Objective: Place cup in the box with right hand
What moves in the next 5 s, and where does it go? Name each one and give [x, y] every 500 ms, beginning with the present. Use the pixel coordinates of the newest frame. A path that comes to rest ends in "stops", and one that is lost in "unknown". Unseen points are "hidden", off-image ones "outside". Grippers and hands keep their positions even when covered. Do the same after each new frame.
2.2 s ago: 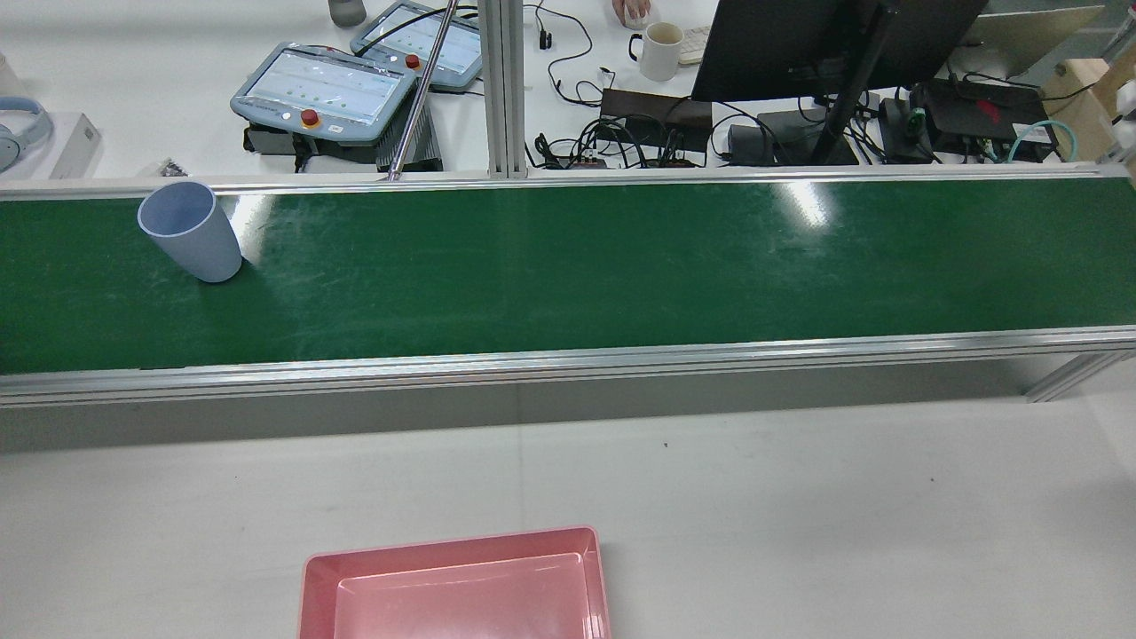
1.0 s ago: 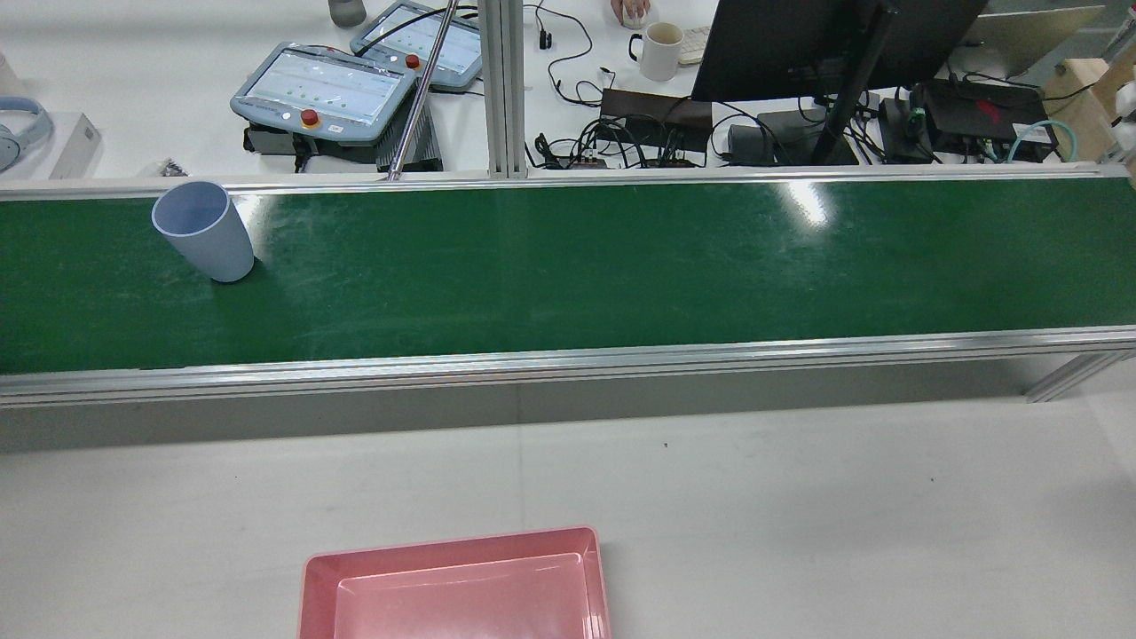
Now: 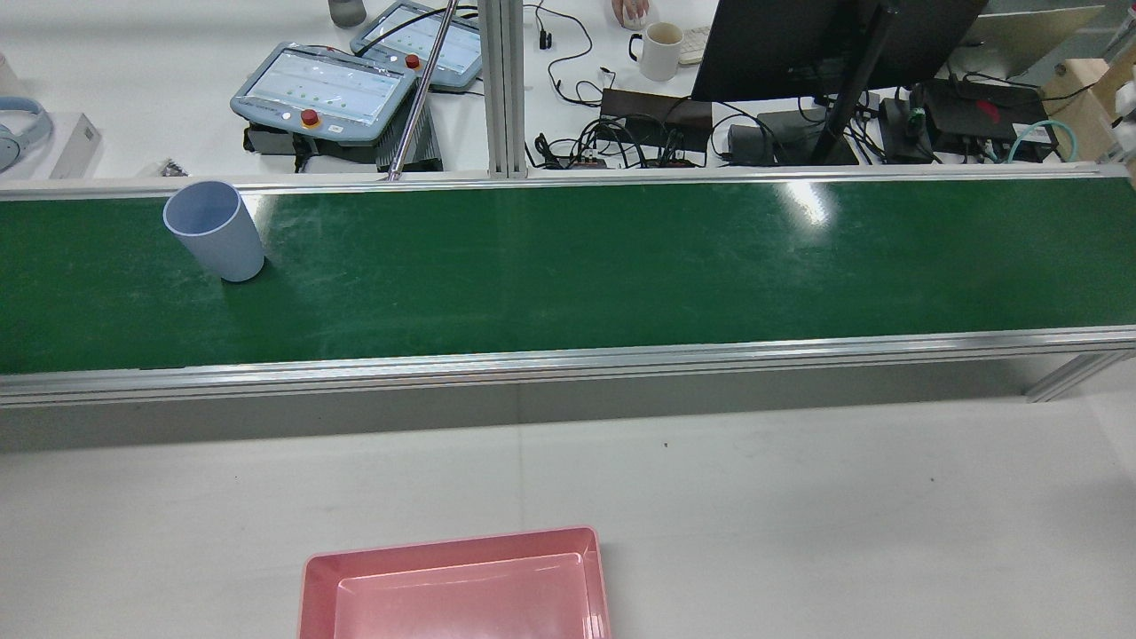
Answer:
light blue plastic cup: [215, 229] [220, 229] [226, 229] [231, 229] [236, 229] [242, 229] [247, 229] [252, 229] [257, 229] [263, 228] [269, 227]

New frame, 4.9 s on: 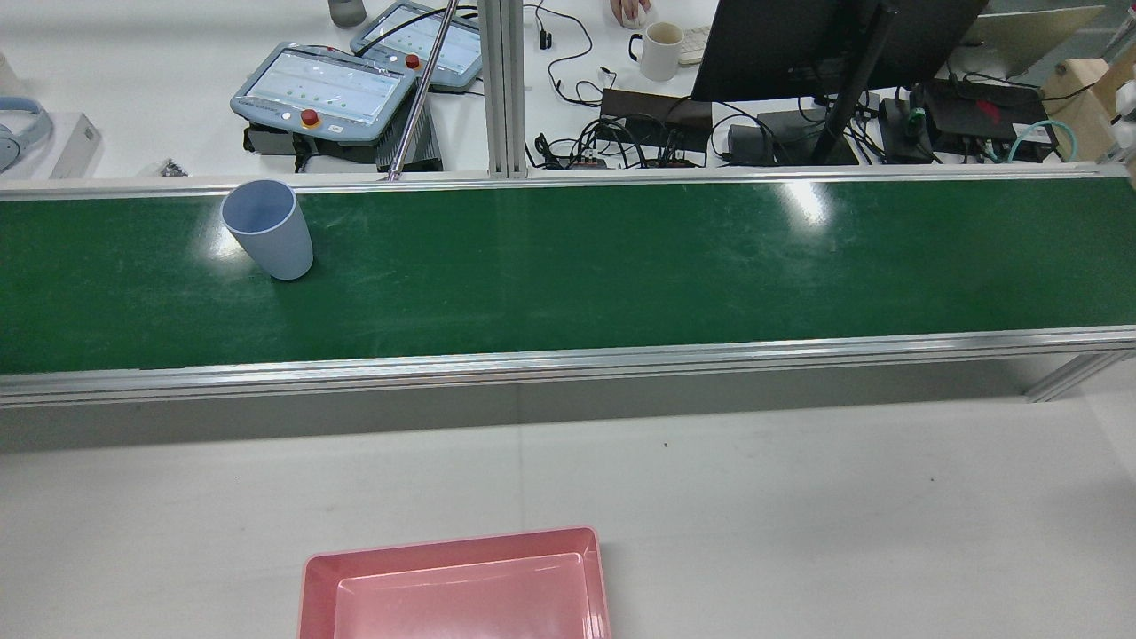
light blue plastic cup: [268, 227] [274, 227] [280, 227] [285, 227] [290, 227] [296, 227] [302, 227] [307, 227] [312, 227] [317, 227] [322, 226]

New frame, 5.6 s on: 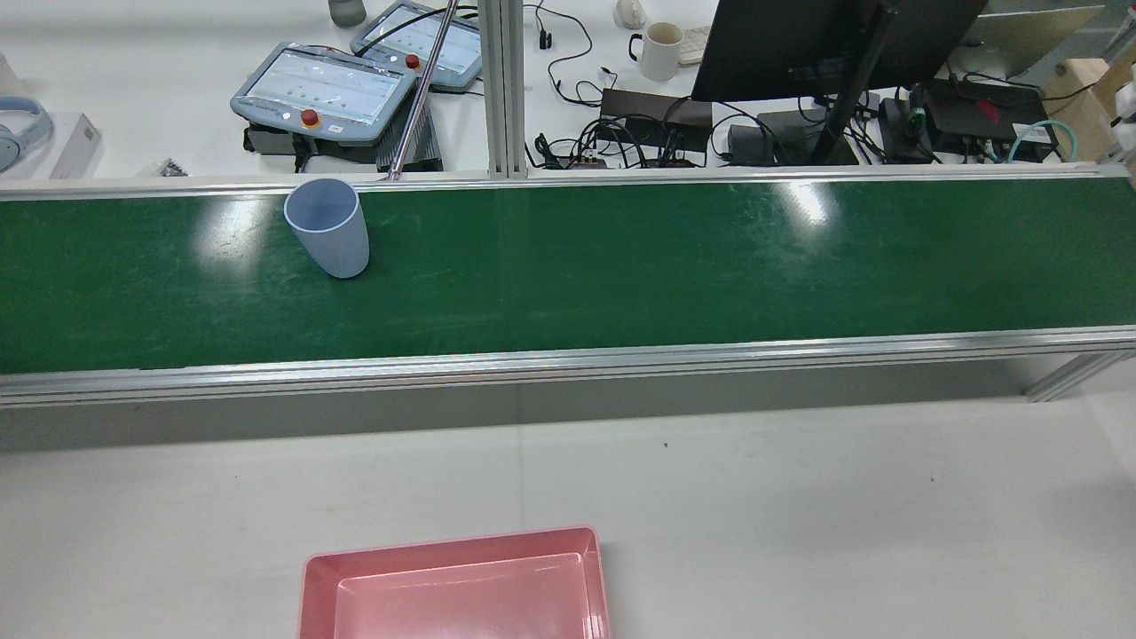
light blue plastic cup: [328, 225] [333, 225] [338, 225] [345, 225] [350, 225] [355, 225] [360, 225] [366, 225] [372, 225] [378, 225] [383, 225]

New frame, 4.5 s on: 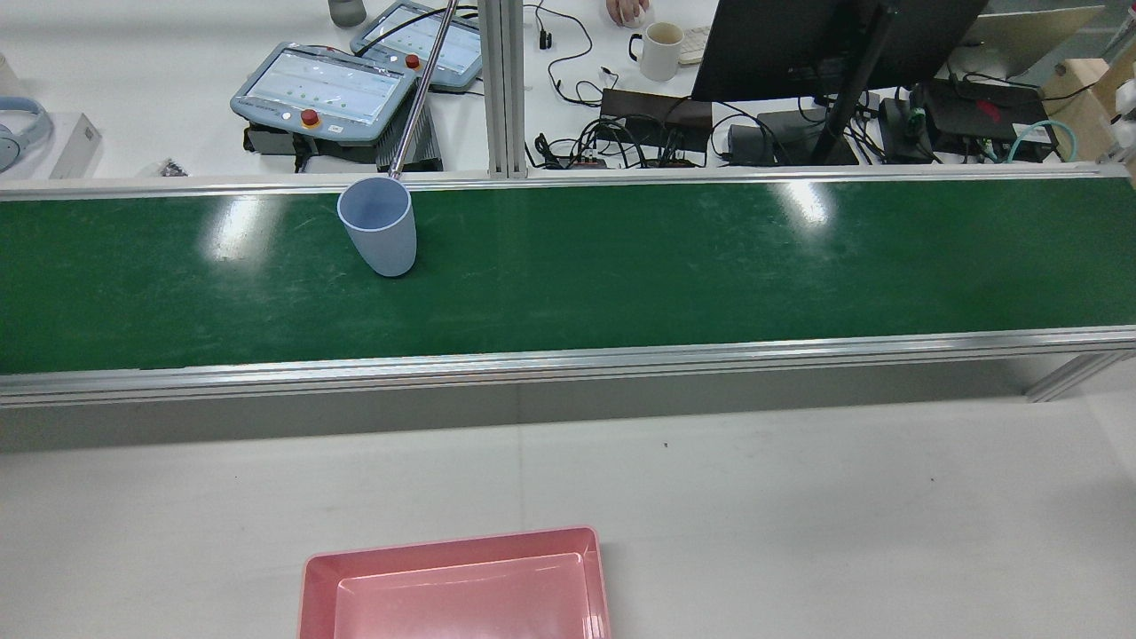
light blue plastic cup: [378, 225] [383, 225] [390, 224] [395, 224] [400, 224] [406, 224] [412, 224] [417, 224] [423, 224] [429, 224] [434, 224]

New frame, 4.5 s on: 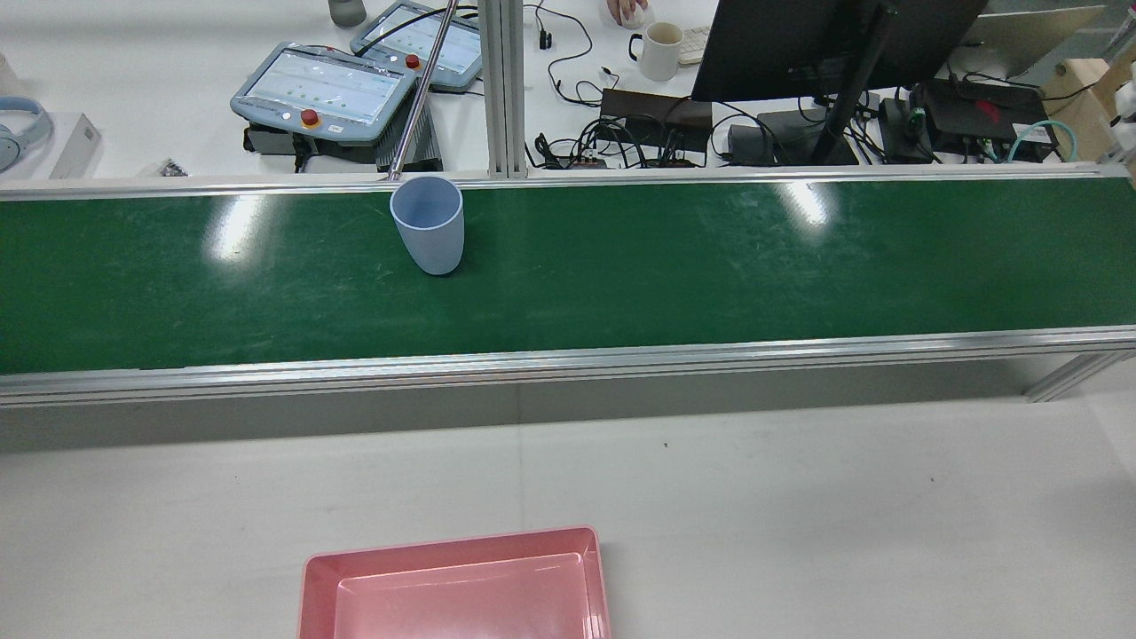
light blue plastic cup: [430, 224] [434, 224] [439, 224] [444, 224] [450, 224] [454, 222] [460, 222] [465, 222] [471, 222] [476, 222] [482, 222]

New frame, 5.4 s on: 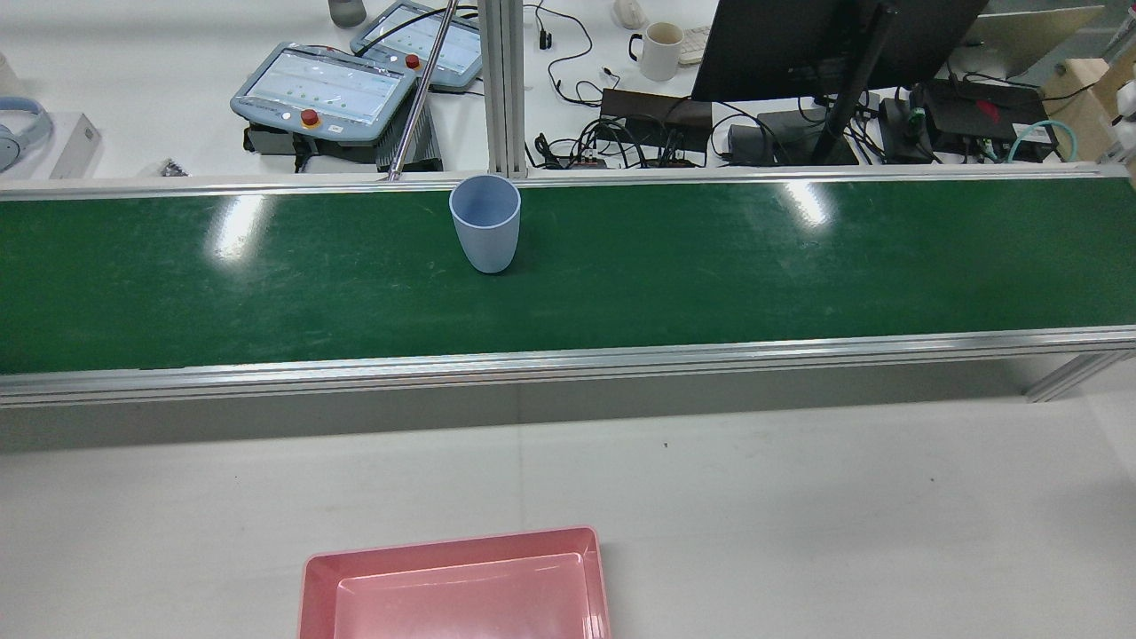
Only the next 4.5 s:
light blue plastic cup: [486, 222] [491, 222] [497, 222] [502, 222] [507, 222] [512, 222] [517, 222] [523, 221] [528, 220] [533, 220]

